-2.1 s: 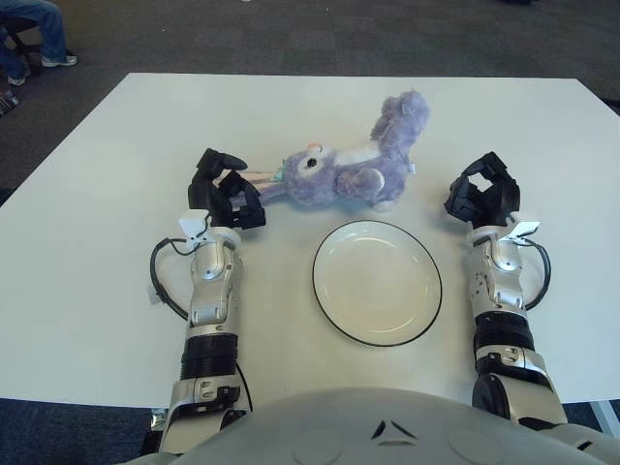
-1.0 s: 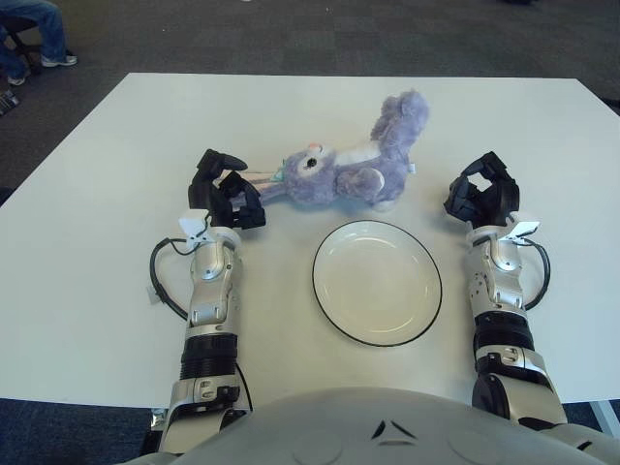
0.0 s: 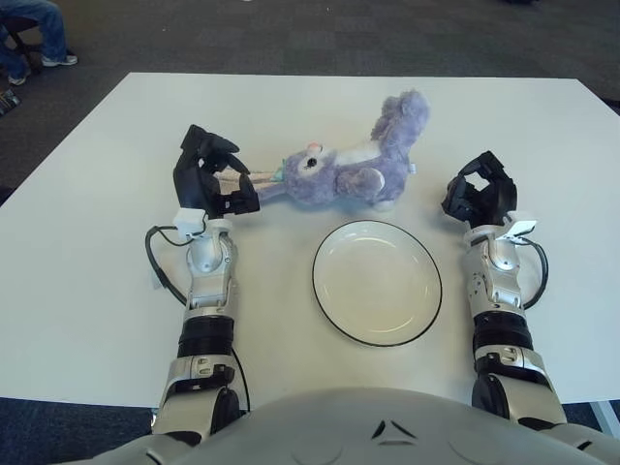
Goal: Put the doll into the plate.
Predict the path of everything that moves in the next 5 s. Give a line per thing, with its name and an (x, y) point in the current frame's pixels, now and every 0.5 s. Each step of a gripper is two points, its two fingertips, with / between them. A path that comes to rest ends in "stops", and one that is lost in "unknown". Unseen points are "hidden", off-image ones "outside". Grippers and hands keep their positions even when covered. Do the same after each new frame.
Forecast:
left gripper: (242, 173)/(239, 150) (247, 174)/(247, 151) (258, 173)/(255, 140) (265, 169)/(255, 105) (275, 166)/(263, 79) (289, 176)/(284, 87) (304, 191)/(310, 111) (309, 198)/(317, 121) (316, 200)/(320, 123) (323, 200)/(324, 125) (330, 199)/(328, 126)

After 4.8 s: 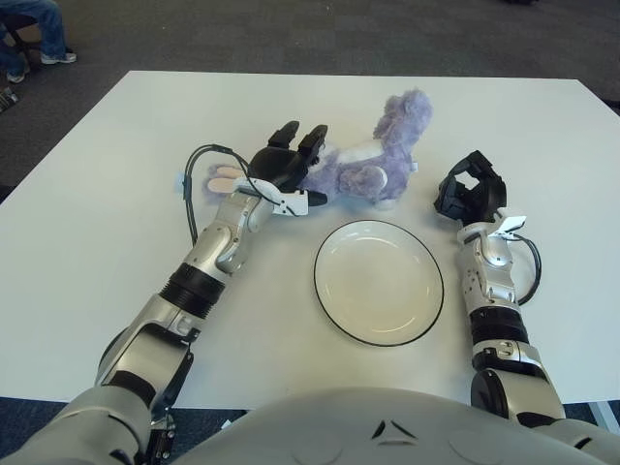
purple plush rabbit: (351, 166) (355, 164) (359, 163) stops
left gripper: (327, 200)/(325, 126) (333, 199)/(331, 126) (338, 199)/(337, 127) (339, 201)/(340, 130) (337, 204)/(343, 136) (337, 205)/(343, 146) (338, 204)/(342, 155) stops

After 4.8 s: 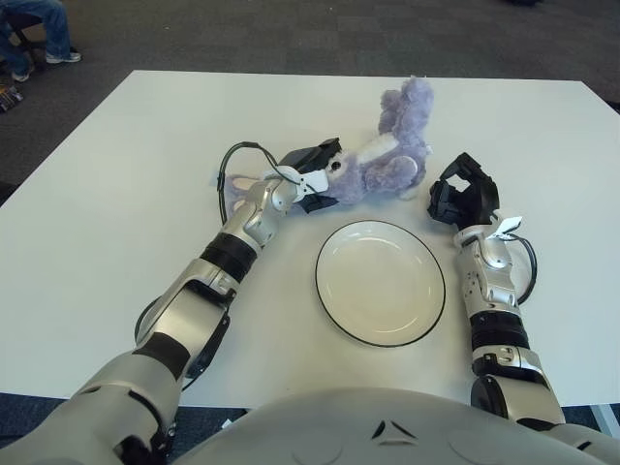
purple plush rabbit: (363, 163) (363, 163) (363, 162) (359, 160) (351, 157) (351, 142) (350, 130) (355, 150) (370, 185) (387, 215) (389, 232)
left gripper: (338, 201)/(341, 152) (338, 201)/(341, 152) (338, 200)/(340, 152) (335, 200)/(336, 150) (327, 198)/(326, 147) (327, 189)/(322, 133) (318, 184)/(316, 120) (307, 205)/(317, 137) (304, 239)/(325, 167) (305, 268)/(334, 192) (305, 282)/(337, 206)

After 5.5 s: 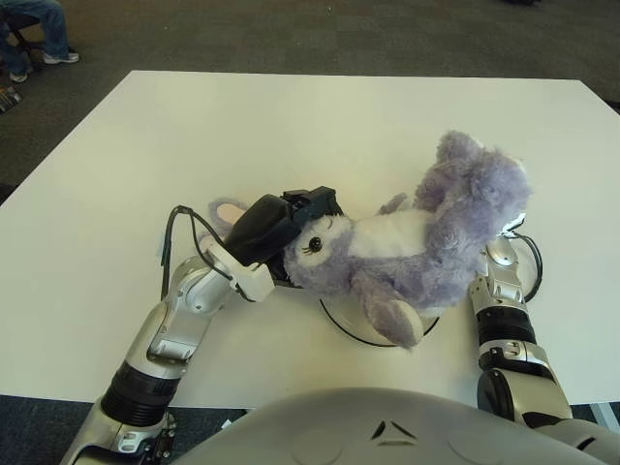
purple plush rabbit: (395, 241) (392, 239) (386, 226) (389, 229) (388, 230) (386, 236) stops
left gripper: (308, 286)/(342, 214) (309, 285)/(341, 212) (318, 284)/(341, 202) (326, 286)/(350, 194) (330, 284)/(353, 186) (331, 281)/(353, 175) (308, 259)/(324, 150) (282, 238)/(286, 120) (249, 212)/(230, 92) (210, 174)/(191, 81) (203, 149)/(205, 94)

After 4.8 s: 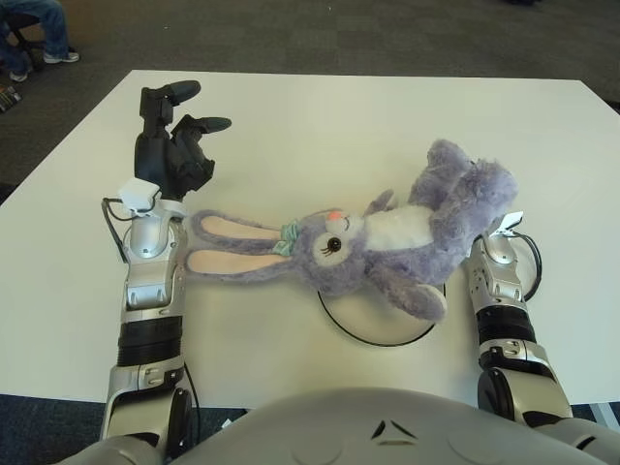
left gripper: (201, 160)/(201, 86) (205, 132)/(212, 105) (226, 143)/(234, 132) (233, 154)/(242, 143) (240, 164)/(248, 154) (244, 171)/(251, 161) (241, 169)/(248, 159) (234, 165)/(240, 155) stops

